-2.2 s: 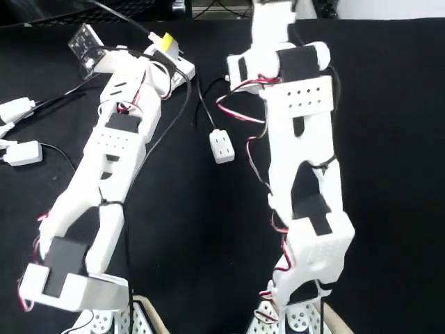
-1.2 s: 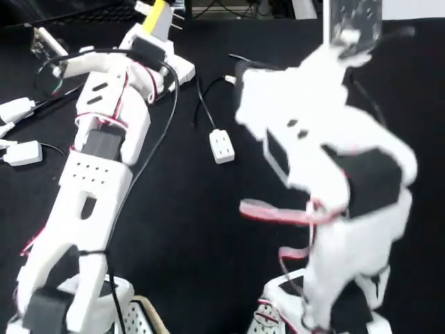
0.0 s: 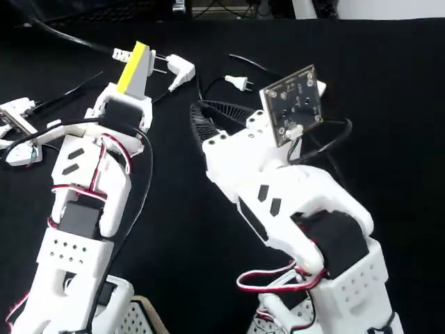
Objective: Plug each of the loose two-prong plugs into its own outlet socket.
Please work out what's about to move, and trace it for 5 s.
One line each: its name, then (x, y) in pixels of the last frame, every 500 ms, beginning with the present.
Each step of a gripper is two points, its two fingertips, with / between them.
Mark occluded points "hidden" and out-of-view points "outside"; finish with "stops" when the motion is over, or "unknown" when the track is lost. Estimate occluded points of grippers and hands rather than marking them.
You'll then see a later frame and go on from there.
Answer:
white two-prong plug with black cord: (137, 60) (144, 61) (147, 62) (162, 76) (175, 81) (166, 75) (160, 69) (160, 71) (118, 67) (118, 95) (132, 130)
left gripper: (143, 43)/(140, 54) (149, 45)/(146, 55) (152, 45)/(148, 56) (168, 62)/(162, 69) (184, 69)/(173, 76) (175, 61)/(162, 69) (167, 51)/(152, 62) (168, 54)/(155, 65) (121, 51)/(118, 61) (122, 80)/(117, 89) (138, 117)/(128, 126)
right gripper: (193, 104)/(198, 101) (212, 80)/(218, 77) (215, 79)/(220, 76) (234, 98)/(239, 95) (256, 101)/(262, 99) (270, 92)/(276, 92) (252, 103)/(258, 102) (235, 120)/(240, 118) (242, 98)/(248, 97) (244, 93)/(251, 92) (244, 95)/(250, 93)

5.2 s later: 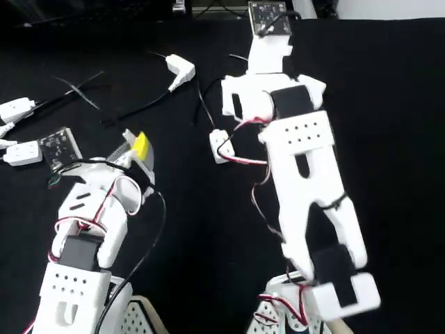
white two-prong plug with black cord: (138, 145) (126, 146) (126, 146) (143, 143) (156, 141) (165, 144) (164, 145) (157, 149) (149, 152) (121, 145) (122, 145)
left gripper: (144, 132)/(133, 141) (130, 134)/(125, 143) (129, 133)/(127, 143) (147, 129)/(144, 139) (161, 127)/(156, 138) (170, 130)/(164, 140) (170, 131)/(164, 141) (163, 134)/(158, 144) (156, 138)/(152, 148) (124, 131)/(123, 141) (124, 131)/(124, 142)
right gripper: (244, 95)/(250, 94) (230, 114)/(236, 112) (219, 129)/(225, 126) (214, 136)/(221, 133) (202, 148)/(208, 145) (201, 148)/(207, 145) (198, 151)/(204, 148) (189, 163)/(194, 159) (180, 175)/(185, 170) (175, 154)/(180, 150) (181, 152)/(186, 148)

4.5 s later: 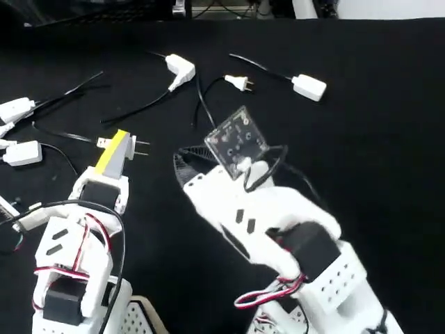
white two-prong plug with black cord: (121, 145) (122, 145) (135, 145) (142, 146) (148, 147) (151, 147) (164, 158) (164, 156) (162, 154) (165, 159) (170, 164)
left gripper: (124, 131)/(123, 141) (124, 131)/(124, 142) (138, 131)/(136, 141) (146, 132)/(143, 142) (152, 133)/(148, 144) (155, 134)/(151, 144) (170, 146)/(163, 155) (170, 143)/(163, 152) (168, 142)/(162, 152) (170, 145)/(164, 155) (175, 150)/(168, 160)
right gripper: (175, 154)/(180, 150) (181, 152)/(186, 148) (194, 161)/(200, 157) (197, 157)/(203, 153) (198, 150)/(204, 146) (203, 146)/(209, 142) (207, 147)/(213, 142) (205, 155)/(211, 151) (202, 155)/(208, 151) (204, 154)/(210, 150) (207, 151)/(213, 147)

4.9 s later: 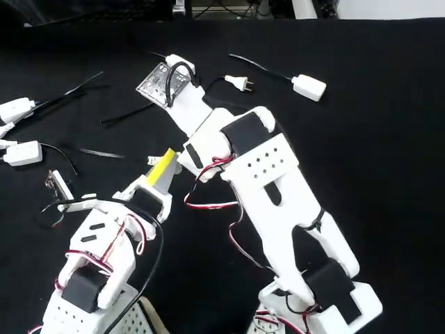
white two-prong plug with black cord: (168, 163) (178, 167) (174, 164) (167, 159) (162, 154) (160, 152) (159, 154) (159, 155) (154, 154) (146, 151) (139, 155)
left gripper: (173, 149)/(166, 159) (183, 154)/(176, 164) (178, 152)/(171, 161) (170, 146)/(164, 156) (167, 142)/(161, 152) (165, 141)/(159, 150) (165, 143)/(159, 152) (166, 144)/(159, 153) (160, 143)/(153, 152) (149, 142)/(144, 151) (142, 146)/(136, 153)
right gripper: (207, 153)/(212, 149) (211, 144)/(217, 139) (217, 134)/(223, 131) (216, 136)/(221, 132) (208, 144)/(213, 140) (203, 149)/(208, 145) (202, 150)/(208, 146) (202, 150)/(208, 146) (213, 147)/(219, 143) (231, 141)/(237, 139) (244, 145)/(250, 143)

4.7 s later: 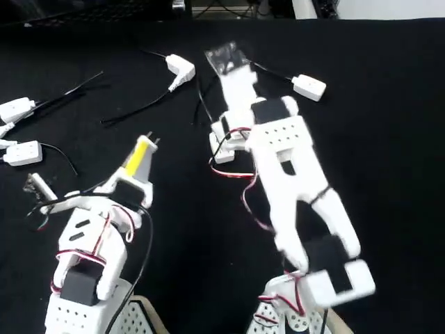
white two-prong plug with black cord: (143, 150) (137, 158) (132, 165) (127, 170) hidden hidden hidden hidden hidden hidden hidden
white outlet socket with black cord: (222, 146) (222, 146) (222, 146) (222, 146) (222, 146) (222, 146) (217, 148) (198, 153) stops
left gripper: (145, 141)/(140, 150) (141, 149)/(134, 155) (137, 156)/(127, 160) (135, 158)/(123, 160) (142, 140)/(129, 141) (149, 121)/(135, 121) (152, 117)/(139, 117) (143, 117)/(130, 117) (151, 115)/(138, 114) (174, 123)/(162, 119) (165, 129)/(155, 128)
right gripper: (238, 139)/(245, 137) (247, 149)/(253, 147) (255, 159)/(262, 157) (262, 166)/(268, 164) (261, 163)/(267, 162) (259, 160)/(265, 160) (247, 154)/(253, 153) (219, 155)/(226, 153) (237, 147)/(243, 145) (270, 146)/(276, 145) (273, 146)/(280, 146)

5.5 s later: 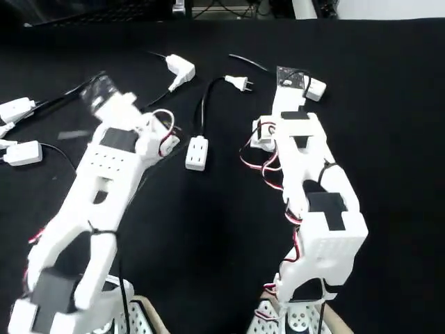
white outlet socket with black cord: (197, 153) (197, 153) (197, 153) (197, 153) (197, 153) (197, 153) (197, 153) (187, 153) (176, 152) (169, 150) (171, 151)
left gripper: (145, 133)/(138, 139) (144, 136)/(139, 145) (162, 127)/(157, 136) (175, 125)/(172, 134) (167, 126)/(164, 136) (157, 125)/(156, 136) (156, 122)/(154, 132) (123, 124)/(123, 135) (91, 127)/(92, 137) (85, 125)/(86, 135) (122, 110)/(120, 120)
right gripper: (273, 146)/(280, 146) (273, 146)/(280, 146) (273, 146)/(280, 146) (273, 146)/(280, 146) (273, 146)/(280, 146) (273, 146)/(280, 146) (271, 145)/(277, 145) (239, 151)/(245, 150) (207, 157)/(213, 155) (204, 158)/(209, 156) (263, 149)/(269, 148)

